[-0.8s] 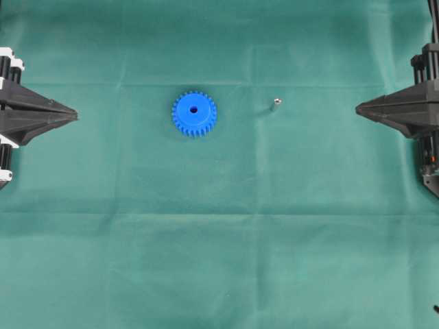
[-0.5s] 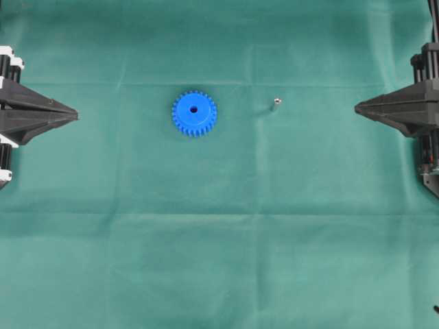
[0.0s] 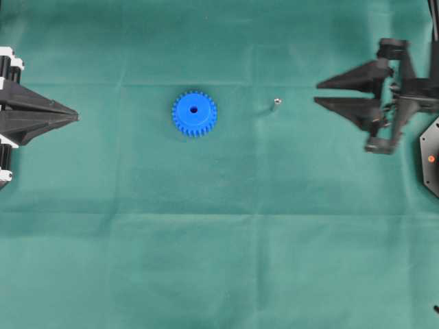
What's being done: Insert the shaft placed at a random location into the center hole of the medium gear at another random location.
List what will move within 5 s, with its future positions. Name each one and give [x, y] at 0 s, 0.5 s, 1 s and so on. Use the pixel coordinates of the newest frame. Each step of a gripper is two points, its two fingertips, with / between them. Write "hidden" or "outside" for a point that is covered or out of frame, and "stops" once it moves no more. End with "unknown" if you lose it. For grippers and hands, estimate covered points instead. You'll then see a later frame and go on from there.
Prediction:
small metal shaft: [276, 104] [276, 104] [276, 104] [275, 104] [268, 101] [257, 95] [244, 90] [203, 92] [194, 92] [193, 98] [189, 98]
robot's right gripper: [306, 106]/[311, 78] [277, 115]/[287, 77] [269, 117]/[279, 83] [273, 103]/[275, 98] [270, 93]/[272, 88] [273, 86]/[275, 79] [240, 87]/[242, 81] [196, 90]/[197, 84] [187, 89]/[188, 83] [187, 96]/[188, 90] [184, 98]/[185, 92]

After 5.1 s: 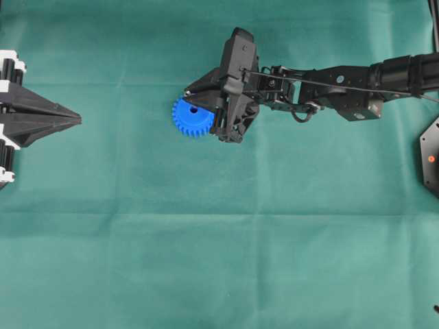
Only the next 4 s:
small metal shaft: [188, 97] [191, 97] [189, 101] [193, 107] [195, 109] stops
robot's right gripper: [184, 97]/[185, 91] [184, 96]/[186, 90] [183, 100]/[184, 94] [187, 107]/[188, 101] [190, 109]/[191, 103] [191, 111]/[193, 105] [187, 131]/[193, 96] [187, 119]/[193, 87] [204, 118]/[210, 84]

